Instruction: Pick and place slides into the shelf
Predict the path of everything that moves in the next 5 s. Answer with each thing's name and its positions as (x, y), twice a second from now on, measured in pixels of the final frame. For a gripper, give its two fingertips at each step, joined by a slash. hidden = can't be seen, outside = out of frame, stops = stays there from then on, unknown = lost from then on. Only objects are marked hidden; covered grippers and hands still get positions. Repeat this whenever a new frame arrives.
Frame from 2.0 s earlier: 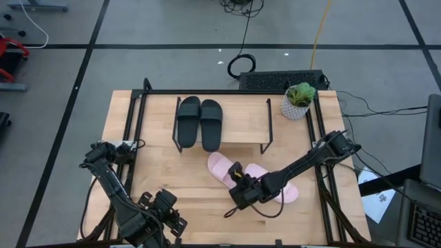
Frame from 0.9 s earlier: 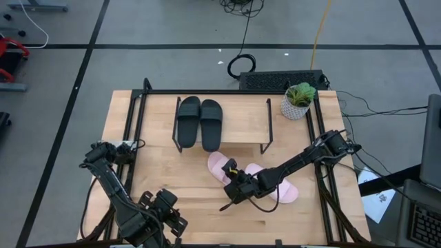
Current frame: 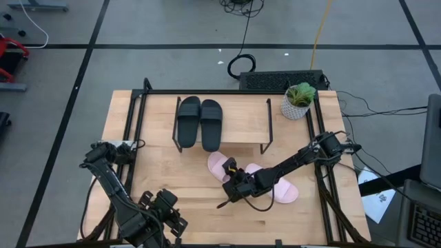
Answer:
pink slide sandal: (230, 174) (230, 174) (228, 178) (226, 187) (230, 174) (235, 134) (238, 123) (236, 124) (234, 123) stops
robot's right gripper: (225, 169)/(222, 165) (223, 167)/(223, 167) (220, 172)/(220, 172) (219, 177)/(219, 177) (229, 164)/(229, 164) (236, 111)/(236, 111) (240, 108)/(240, 108) (236, 113)/(236, 113) (233, 110)/(233, 110) stops

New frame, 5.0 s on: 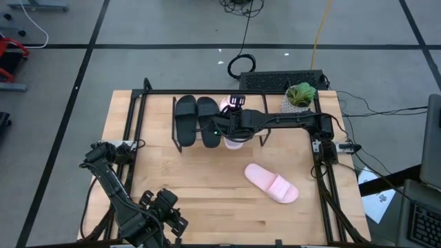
robot's right gripper: (231, 109)/(231, 109) (231, 110)/(231, 110) (230, 113)/(231, 108) (230, 117)/(231, 109) (230, 120)/(231, 112) (244, 155)/(242, 146) (271, 192)/(264, 184) (294, 190)/(288, 183) (298, 193)/(291, 186) (281, 191)/(273, 186) (280, 190)/(272, 187)

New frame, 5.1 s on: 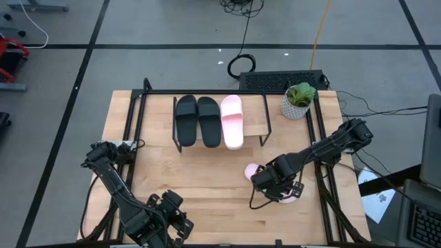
robot's left gripper: (179, 208)/(186, 214) (179, 208)/(186, 214) (180, 206)/(187, 211) (184, 201)/(191, 207) (191, 204)/(197, 210) (199, 197)/(205, 204) (186, 185)/(191, 193) (178, 182)/(183, 190) (179, 179)/(183, 186) stops
robot's right gripper: (282, 189)/(274, 186) (282, 184)/(274, 180) (299, 191)/(292, 185) (294, 196)/(288, 190) (295, 198)/(290, 190) (308, 204)/(307, 195) (302, 210)/(307, 203) (295, 209)/(303, 207) (287, 212)/(294, 210) (280, 204)/(287, 202) (279, 206)/(286, 204)

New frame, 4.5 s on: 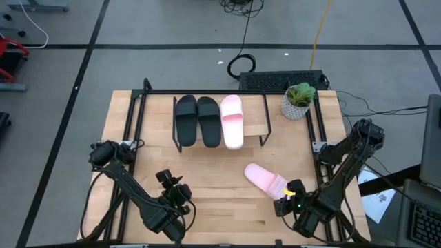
robot's left gripper: (181, 176)/(185, 183) (181, 176)/(185, 183) (182, 176)/(185, 183) (182, 175)/(185, 183) (194, 175)/(197, 183) (229, 185)/(230, 194) (247, 193)/(245, 203) (261, 193)/(260, 202) (264, 190)/(264, 199) (267, 192)/(267, 201) (267, 189)/(267, 197)
robot's right gripper: (280, 204)/(287, 202) (279, 206)/(286, 204) (275, 206)/(282, 204) (271, 213)/(277, 211) (270, 213)/(275, 211) (266, 203)/(267, 199) (277, 193)/(276, 184) (282, 183)/(281, 174) (282, 179)/(282, 170) stops

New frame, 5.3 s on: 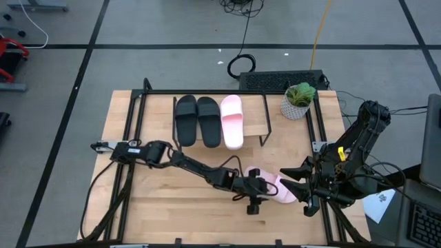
pink slide sandal: (272, 185) (272, 185) (272, 185) (267, 187) (258, 186) (245, 177) (240, 159) (234, 137) (236, 120) (239, 104) (241, 96)
robot's left gripper: (268, 192)/(268, 200) (270, 193)/(269, 202) (272, 194)/(272, 200) (271, 201)/(271, 201) (266, 197)/(266, 197) (255, 189)/(255, 189) (251, 167)/(251, 167) (246, 145)/(246, 145) (243, 118)/(243, 118) (251, 102)/(251, 102) (252, 101)/(252, 101)
robot's right gripper: (282, 179)/(282, 170) (282, 179)/(282, 170) (282, 177)/(282, 169) (282, 177)/(282, 169) (277, 170)/(279, 161) (280, 158)/(282, 148) (283, 158)/(289, 149) (291, 149)/(296, 140) (287, 151)/(287, 145) (268, 146)/(267, 141) (259, 139)/(256, 134)

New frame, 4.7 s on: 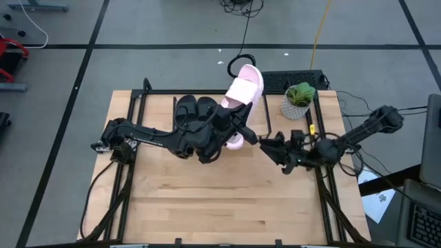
pink slide sandal: (240, 96) (242, 96) (245, 95) (245, 94) (249, 96) (252, 97) (253, 99) (254, 102) (257, 107) (259, 111) (260, 114)
robot's left gripper: (252, 101)/(252, 101) (254, 102)/(254, 102) (257, 102)/(257, 102) (257, 102)/(257, 102) (260, 104)/(260, 104) (262, 105)/(262, 105) (263, 107)/(263, 107) (263, 109)/(263, 109) (264, 115)/(264, 115) (268, 126)/(268, 126) (268, 129)/(268, 129)
robot's right gripper: (261, 145)/(259, 140) (259, 133)/(256, 128) (253, 132)/(248, 126) (252, 132)/(247, 126) (249, 131)/(246, 125) (249, 131)/(247, 124) (249, 131)/(246, 125) (248, 132)/(246, 127) (246, 139)/(245, 133) (247, 141)/(245, 135) (248, 134)/(247, 128)

